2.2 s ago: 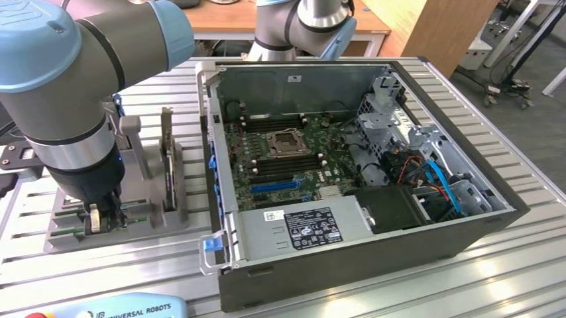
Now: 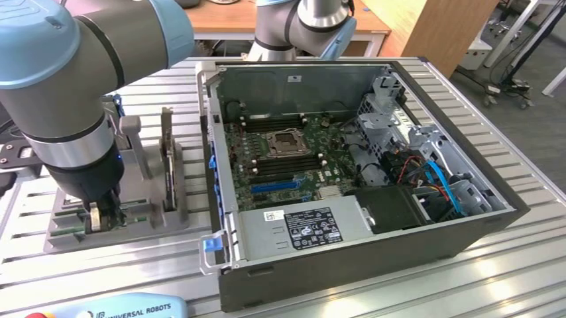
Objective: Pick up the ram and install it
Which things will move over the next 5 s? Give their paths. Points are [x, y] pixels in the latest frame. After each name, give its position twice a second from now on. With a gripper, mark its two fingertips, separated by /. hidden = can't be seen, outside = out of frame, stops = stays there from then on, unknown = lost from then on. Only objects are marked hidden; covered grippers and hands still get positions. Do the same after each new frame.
green RAM stick: [98, 228] [96, 225] [95, 221] [93, 218] [90, 214] [87, 210] [83, 206] [80, 201] [76, 196] [73, 191] [69, 187]
gripper: [116, 222]/[116, 223] [115, 220]/[114, 221] [113, 217]/[113, 218] [110, 213]/[110, 213] [108, 208]/[108, 209] [105, 204]/[105, 204] [103, 199]/[102, 200] [100, 194]/[100, 195] [97, 189]/[97, 190] [94, 184]/[94, 185] [92, 180]/[92, 181]

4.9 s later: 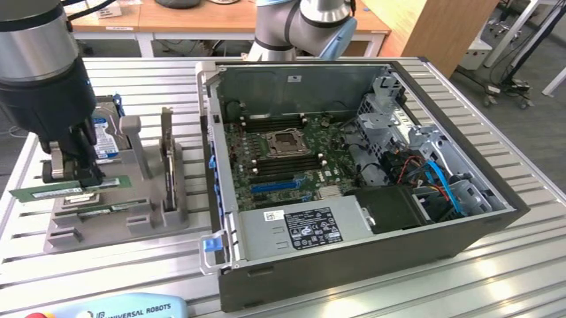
green RAM stick: [70, 188] [66, 183] [62, 178] [59, 174] [57, 170] [54, 166] [51, 162] [49, 158] [45, 154] [42, 150] [39, 146]
gripper: [93, 181]/[92, 182] [90, 176]/[90, 177] [87, 171]/[87, 172] [83, 165]/[83, 165] [80, 159]/[80, 160] [78, 155]/[78, 156] [76, 152]/[76, 153] [74, 148]/[74, 149] [72, 144]/[72, 145] [70, 141]/[70, 142] [67, 136]/[67, 137]

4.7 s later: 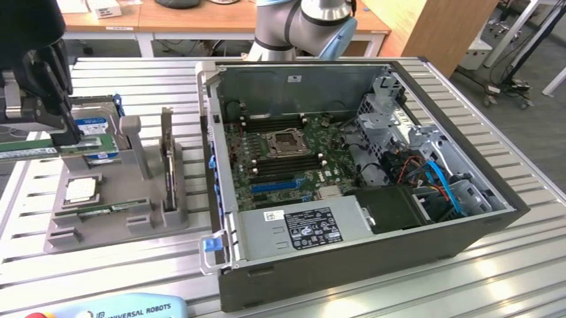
green RAM stick: [41, 148] [39, 145] [37, 142] [35, 138] [33, 135] [34, 133] [38, 133] [43, 133] [48, 132] [52, 132] [57, 132]
gripper: [69, 139]/[69, 140] [66, 134]/[66, 135] [62, 127]/[62, 128] [60, 123]/[60, 124] [60, 123]/[60, 124] [61, 123]/[60, 124] [65, 122]/[64, 123] [70, 122]/[70, 123] [75, 122]/[75, 123] [79, 122]/[79, 123] [83, 121]/[83, 122]

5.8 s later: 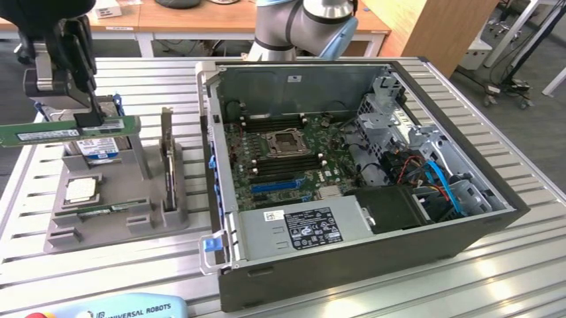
green RAM stick: [65, 131] [71, 130] [76, 130] [83, 129] [89, 128] [95, 128] [99, 127] [104, 127] [109, 126] [115, 125] [121, 125]
gripper: [92, 121]/[91, 122] [98, 120]/[98, 121] [105, 120]/[105, 121] [112, 119]/[112, 120] [117, 119]/[117, 120] [122, 118]/[122, 119] [126, 118]/[126, 119] [130, 117]/[130, 118] [136, 117]/[136, 117] [142, 116]/[142, 117] [148, 115]/[148, 116]

